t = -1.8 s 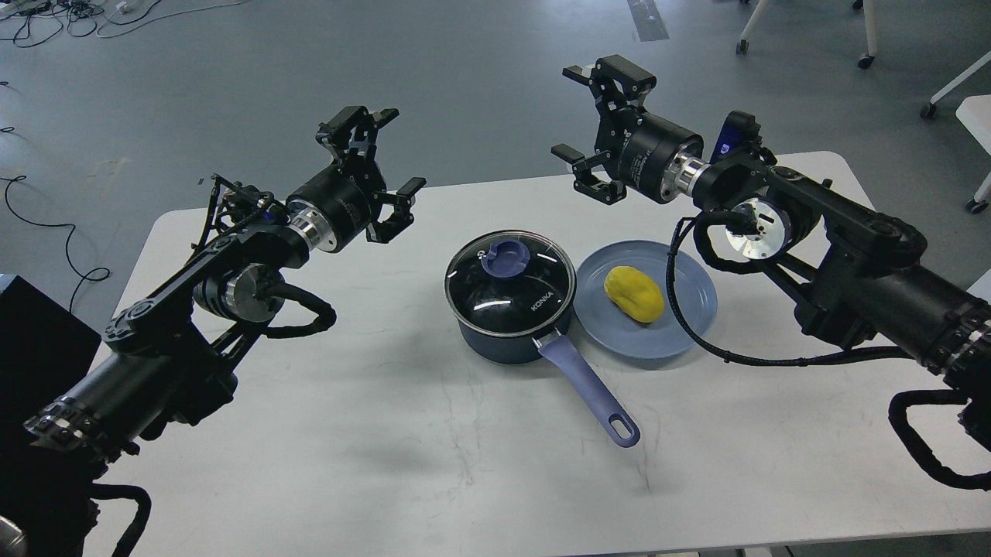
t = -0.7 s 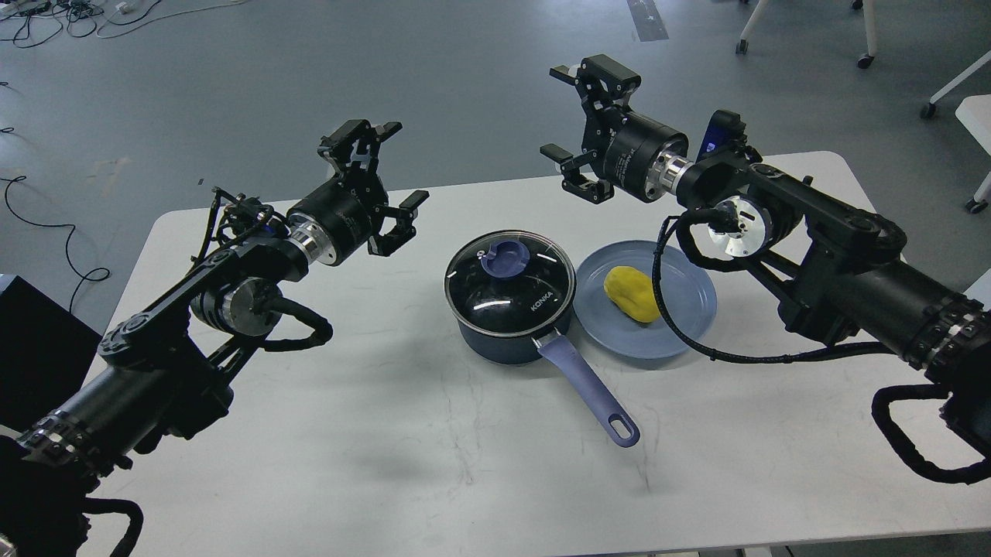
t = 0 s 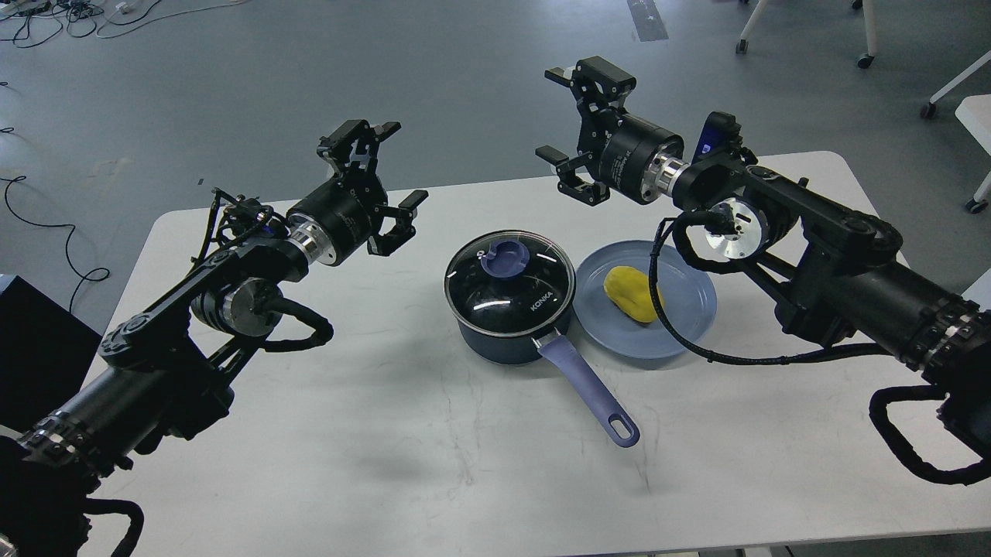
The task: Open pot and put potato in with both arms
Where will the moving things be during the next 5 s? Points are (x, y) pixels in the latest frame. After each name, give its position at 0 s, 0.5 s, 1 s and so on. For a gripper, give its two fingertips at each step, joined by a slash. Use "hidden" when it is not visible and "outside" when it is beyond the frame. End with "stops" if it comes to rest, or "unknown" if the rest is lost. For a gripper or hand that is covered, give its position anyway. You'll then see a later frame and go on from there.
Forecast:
robot's left gripper: (389, 119)/(419, 181) (380, 113)/(410, 175) (371, 66)/(371, 123) (474, 145)/(432, 148) (558, 219)/(511, 187) (558, 266)/(515, 226) (549, 263)/(506, 224) (536, 263)/(493, 227) (539, 268)/(496, 232) (542, 280)/(499, 243) (539, 274)/(506, 246)
robot's right gripper: (552, 71)/(541, 143) (554, 69)/(542, 141) (580, 54)/(564, 127) (668, 33)/(639, 105) (796, 9)/(749, 80) (806, 13)/(758, 83) (821, 6)/(770, 76) (823, 5)/(771, 76) (827, 8)/(776, 78) (837, 7)/(785, 77) (837, 7)/(785, 78)

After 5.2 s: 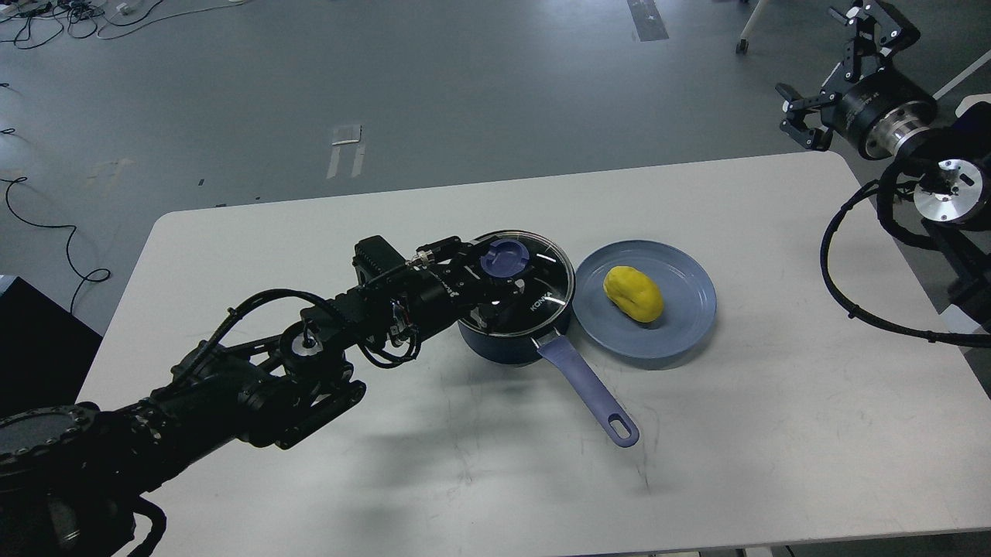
glass lid with blue knob: (509, 282) (517, 288) (486, 257) (444, 216) (353, 261) (327, 314) (332, 338) (342, 348) stops
robot's left gripper: (538, 272)/(507, 245) (545, 275)/(517, 248) (538, 261)/(510, 234) (496, 203)/(466, 177) (358, 248)/(327, 225) (344, 292)/(313, 273) (345, 314)/(314, 295) (356, 326)/(316, 304) (314, 206)/(267, 205) outside/(284, 60) (334, 6)/(366, 78)
robot's right gripper: (837, 8)/(785, 78) (842, 18)/(790, 87) (843, 19)/(792, 87) (840, 11)/(789, 81) (836, 1)/(785, 73) (829, 7)/(781, 78) (828, 9)/(779, 80) (830, 10)/(782, 81) outside/(773, 73) (683, 50)/(703, 100) (633, 150)/(672, 167)

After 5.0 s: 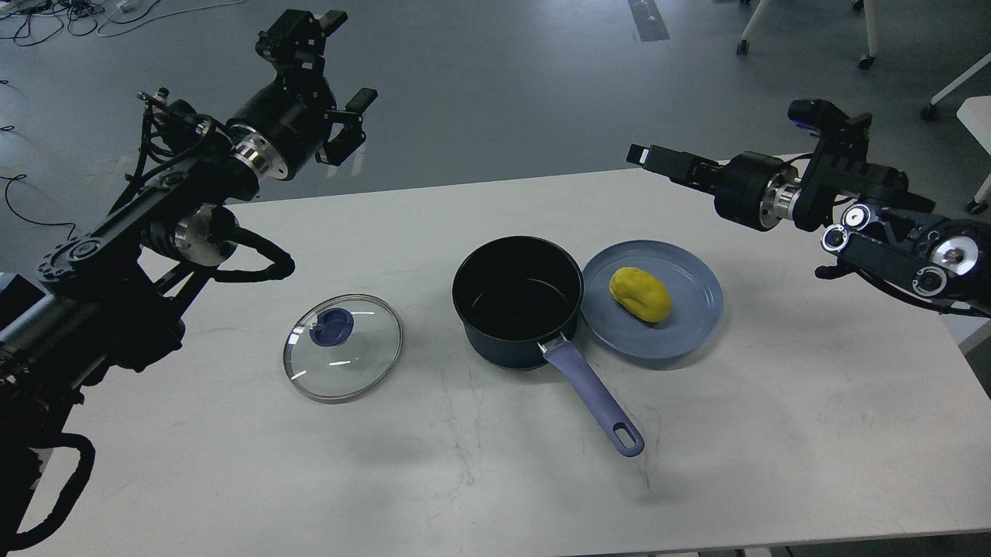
yellow potato: (639, 294) (639, 294) (639, 294) (639, 294) (639, 287) (636, 266) (633, 245) (568, 150) (500, 251) (515, 289) (526, 285)
robot's left gripper: (335, 7)/(367, 78) (359, 48)/(392, 116) (352, 68)/(383, 135) (347, 76)/(379, 142) (340, 68)/(373, 135) (319, 66)/(353, 133) (316, 68)/(350, 135) (314, 64)/(348, 131) (312, 64)/(347, 130) (313, 65)/(348, 131) (317, 72)/(354, 137)
robot's right gripper: (633, 151)/(672, 167) (633, 177)/(675, 187) (613, 207)/(656, 211) (603, 248)/(647, 242) (609, 289)/(650, 270) (607, 303)/(621, 294) (615, 254)/(615, 254) (555, 147)/(555, 147) (476, 273)/(508, 228) (468, 251)/(508, 216) (493, 9)/(518, 61)

